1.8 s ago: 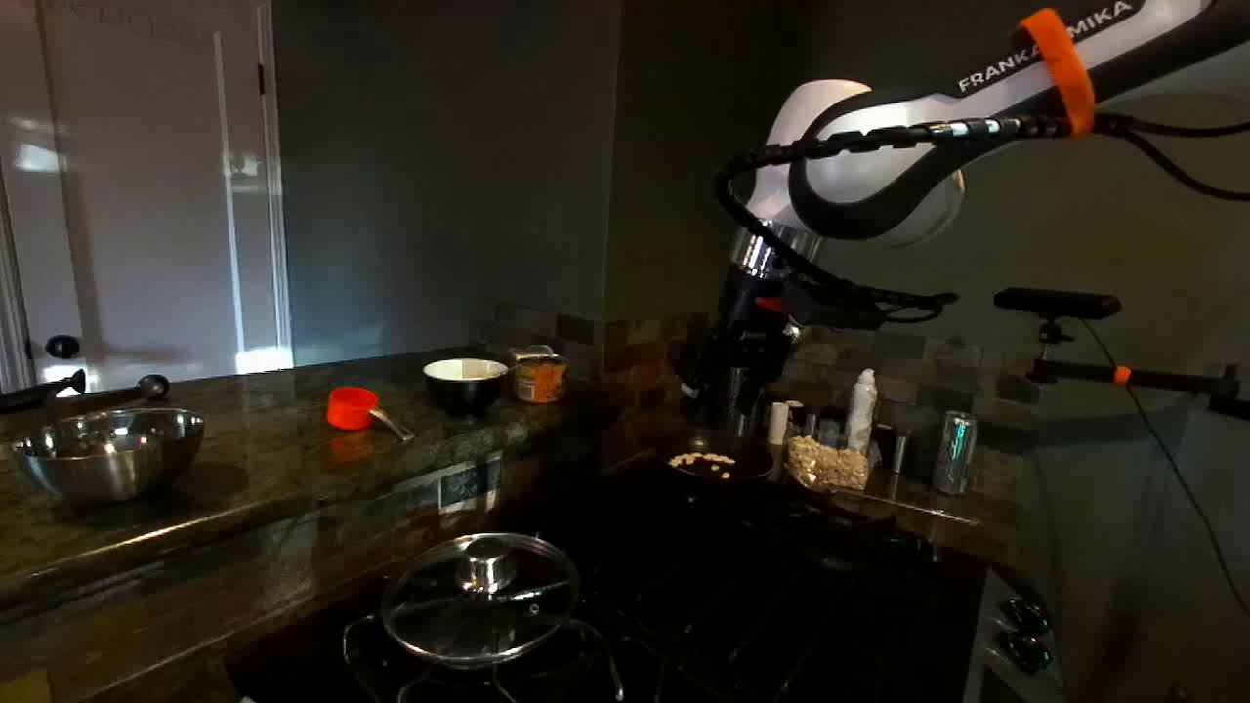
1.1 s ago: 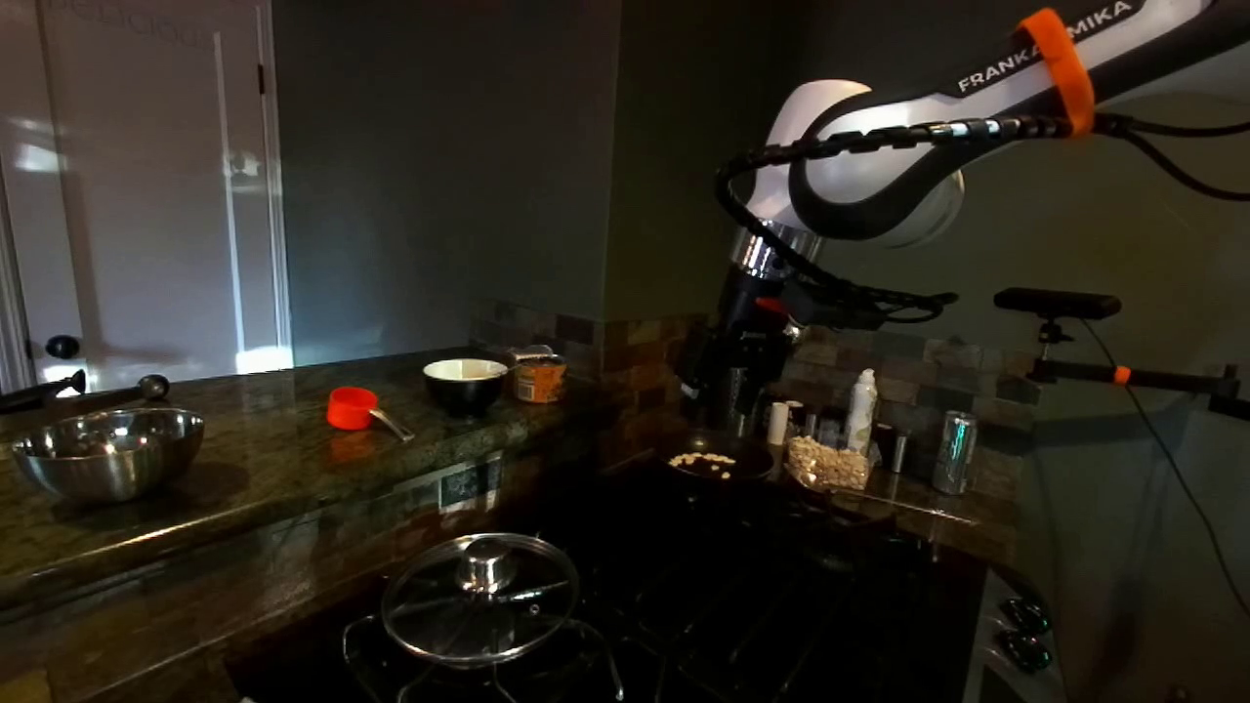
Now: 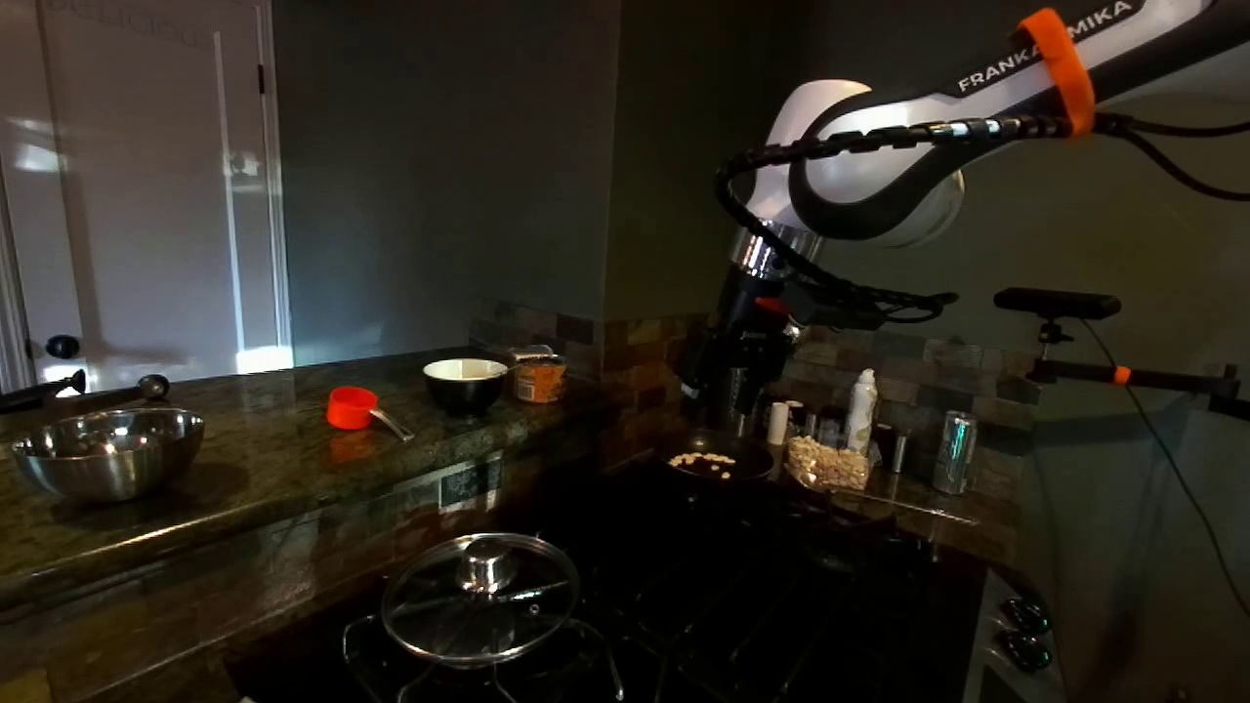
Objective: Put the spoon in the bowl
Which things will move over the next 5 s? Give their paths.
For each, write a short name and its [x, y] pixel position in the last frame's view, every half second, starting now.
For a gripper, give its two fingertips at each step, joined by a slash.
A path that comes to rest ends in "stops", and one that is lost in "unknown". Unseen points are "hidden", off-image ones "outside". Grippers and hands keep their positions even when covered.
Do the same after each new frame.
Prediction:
gripper: [740, 413]/[691, 419] [740, 413]/[691, 419] [740, 413]/[691, 419] [740, 413]/[691, 419] [740, 413]/[691, 419] [741, 412]/[691, 418] [792, 371]/[748, 369] [886, 385]/[845, 381] [890, 394]/[849, 392] [908, 433]/[872, 439] [906, 432]/[871, 438]

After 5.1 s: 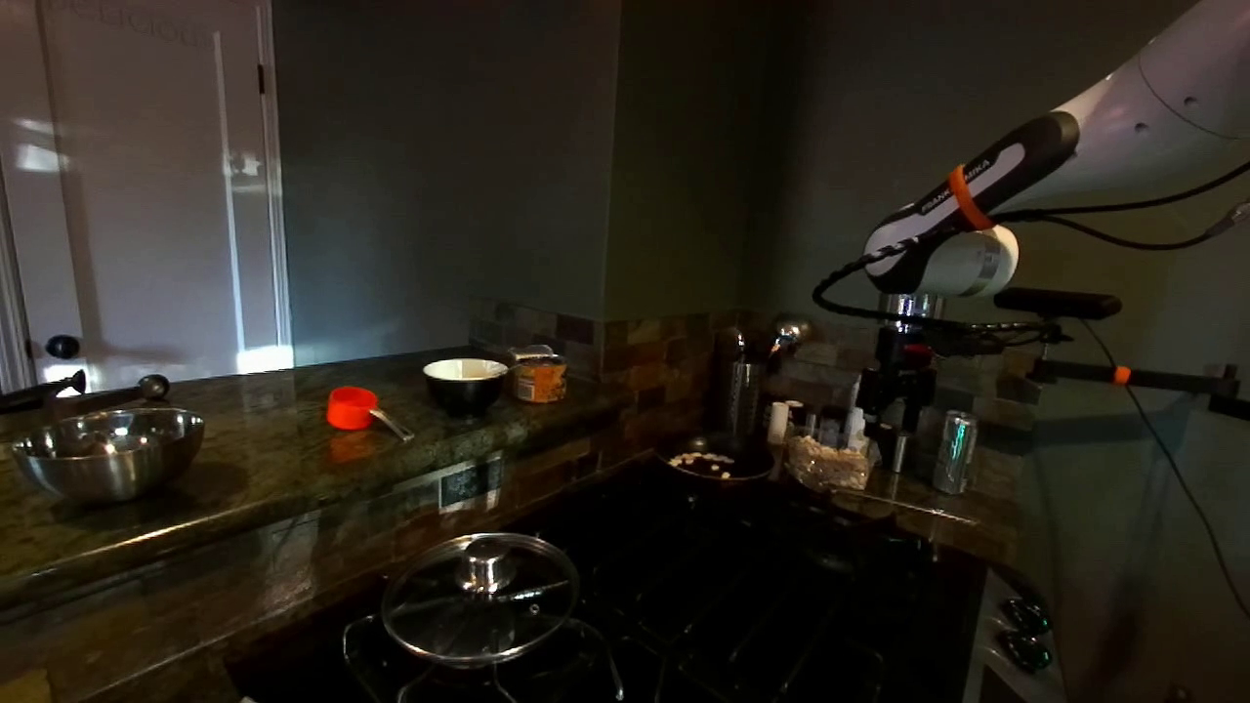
clear container of cereal: [826, 465] [826, 465] [826, 465] [826, 465] [826, 465] [822, 463] [804, 460] [791, 456] stops
gripper: [909, 432]/[875, 439] [959, 436]/[923, 445] [941, 447]/[913, 459] [922, 442]/[894, 455] [895, 459]/[869, 473] [886, 466]/[861, 480] [862, 466]/[841, 479] [837, 451]/[819, 466] [860, 473]/[855, 487] [878, 469]/[872, 487] [862, 475]/[860, 494]

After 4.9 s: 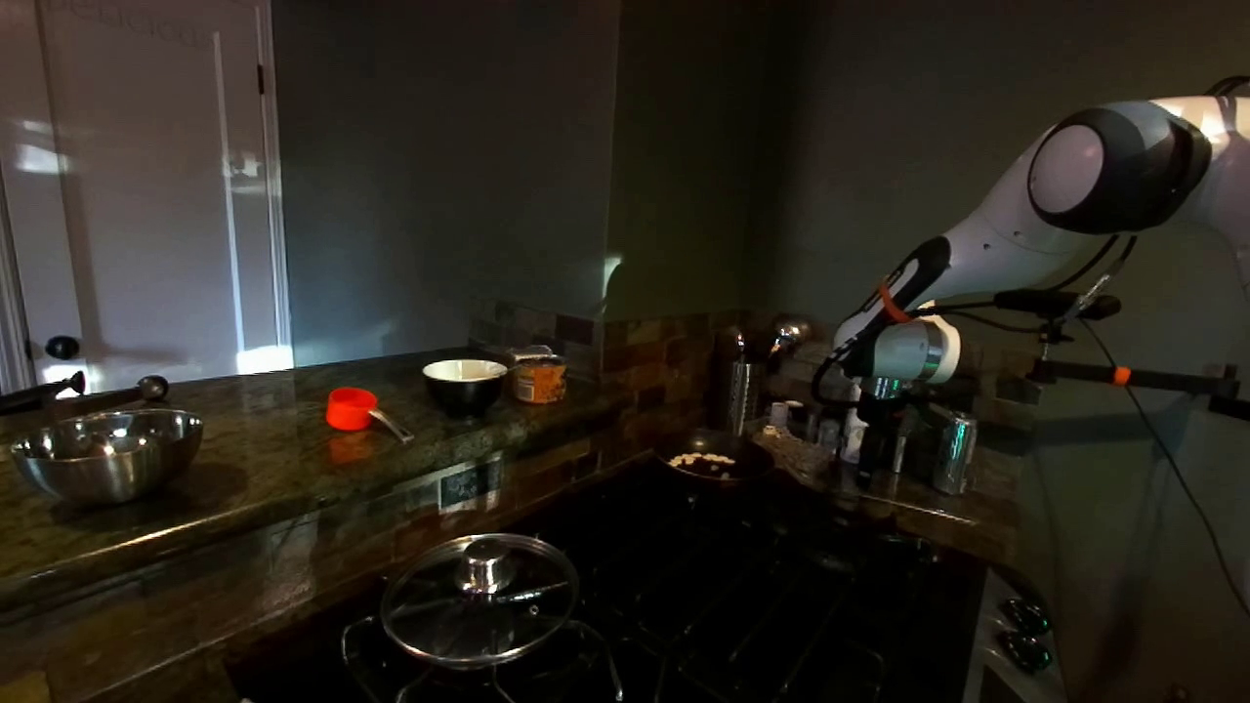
long metal spoon: [893, 502] [893, 502] [895, 494] [897, 482] [899, 424] [893, 392] [895, 381] [898, 378] [887, 387] [871, 400] [864, 404]
gripper: [868, 469]/[865, 488] [857, 489]/[857, 501] [856, 491]/[855, 494] [856, 477]/[856, 479] [869, 414]/[869, 417] [854, 379]/[853, 382] [863, 378]/[862, 381] [874, 374]/[874, 378] [862, 390]/[862, 393] [854, 408]/[854, 412] [844, 412]/[844, 416]

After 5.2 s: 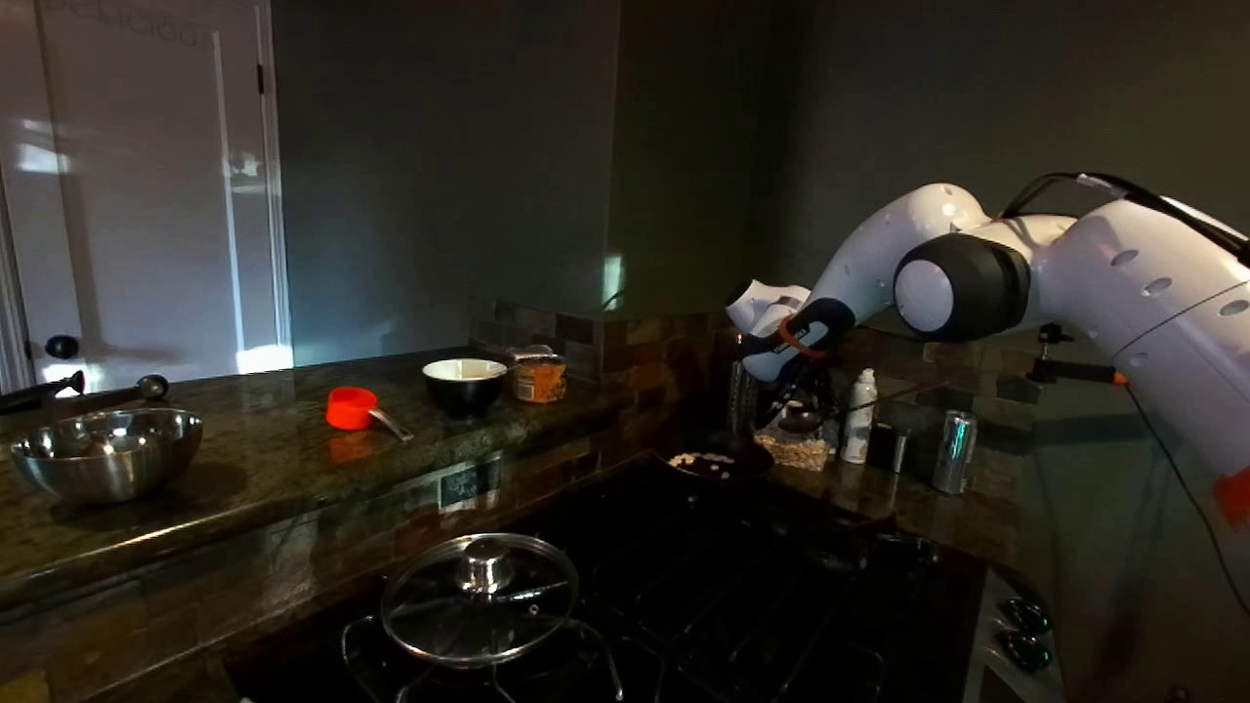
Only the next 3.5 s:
long metal spoon: [863, 404] [857, 404] [850, 404] [845, 411] [836, 421] stops
gripper: [844, 412]/[844, 415] [845, 417]/[846, 421] [841, 401]/[842, 405] [847, 413]/[848, 417] [823, 432]/[824, 436] [815, 435]/[816, 438] [826, 421]/[827, 424] [821, 411]/[821, 412]

